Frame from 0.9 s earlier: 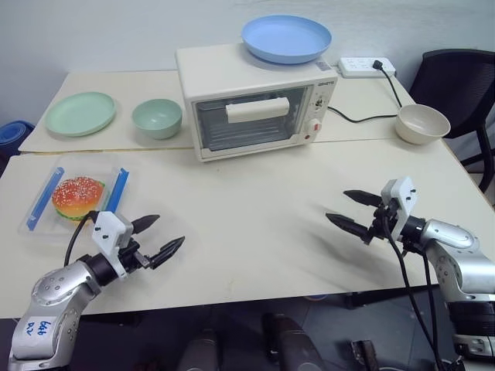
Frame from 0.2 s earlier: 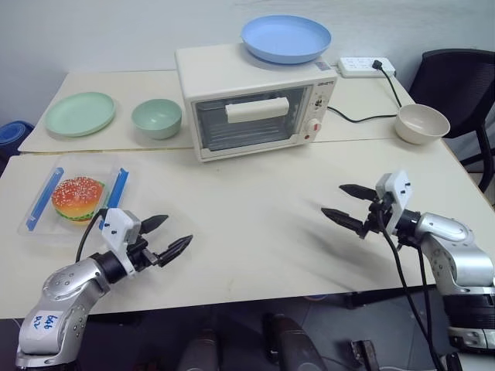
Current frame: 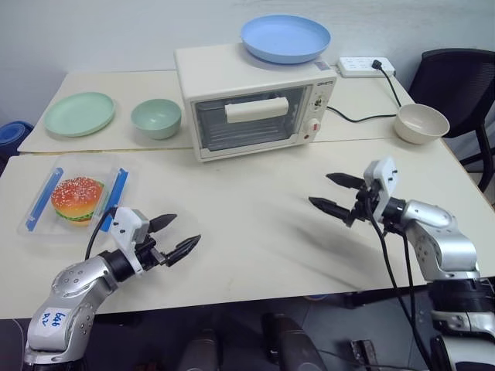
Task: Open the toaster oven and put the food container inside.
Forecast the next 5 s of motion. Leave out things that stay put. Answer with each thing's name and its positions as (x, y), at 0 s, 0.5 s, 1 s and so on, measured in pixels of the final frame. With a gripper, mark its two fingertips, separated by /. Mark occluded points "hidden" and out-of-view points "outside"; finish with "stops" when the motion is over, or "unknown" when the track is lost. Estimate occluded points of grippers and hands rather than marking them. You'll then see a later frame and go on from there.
glass toaster oven door: (251, 121) (250, 121) (247, 121) (247, 129) (248, 137) (256, 155) (259, 172) (261, 173) stops
clear food container with blue clips: (77, 199) (74, 200) (70, 202) (65, 205) (63, 206) (72, 200) (77, 199) (79, 199) (84, 197) (87, 200) (107, 199)
toy hamburger: (79, 199) (76, 200) (72, 202) hidden (65, 206) (74, 200) (78, 199) (80, 199) (86, 197) (89, 198) (108, 198)
left gripper: (177, 215)/(201, 235) (190, 168)/(215, 197) (186, 159)/(212, 188) (179, 112)/(200, 132) (193, 111)/(199, 119) (212, 157)/(215, 161) (211, 190)/(214, 194) (140, 194)/(155, 203) (66, 221)/(71, 228) (65, 227)/(68, 232) (71, 216)/(77, 223)
right gripper: (326, 175)/(308, 198) (293, 126)/(275, 147) (284, 109)/(264, 131) (281, 121)/(261, 144) (281, 134)/(261, 157) (317, 177)/(302, 202) (320, 164)/(307, 197) (294, 162)/(290, 199) (281, 162)/(280, 198) (284, 161)/(279, 196) (291, 166)/(286, 199)

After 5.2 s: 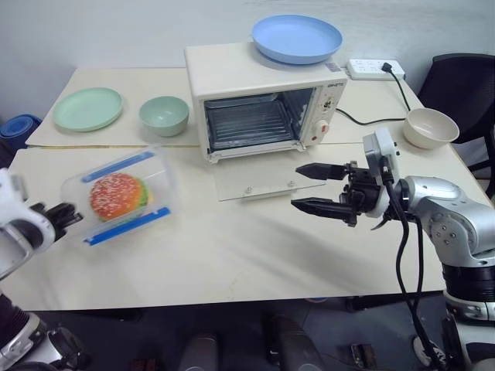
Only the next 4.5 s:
clear food container with blue clips: (119, 198) (241, 158) (263, 162) (263, 162) (268, 155) (258, 138) (249, 121) (246, 122) stops
toy hamburger: (120, 197) (232, 158) (261, 159) (261, 159) (265, 154) (259, 138) (249, 117) (244, 117) stops
left gripper: (75, 206)/(84, 216) (193, 152)/(196, 165) (225, 142)/(227, 147) (206, 155)/(210, 158) (238, 185)/(241, 188) (246, 174)/(248, 177) (211, 143)/(214, 146) (165, 148)/(173, 163) (129, 147)/(143, 180) (123, 139)/(140, 173)
right gripper: (295, 170)/(290, 202) (316, 180)/(306, 210) (334, 182)/(317, 209) (309, 197)/(303, 209) (293, 188)/(292, 191) (283, 160)/(282, 163) (279, 150)/(277, 153) (297, 173)/(296, 175) (307, 189)/(305, 191) (295, 176)/(294, 179)

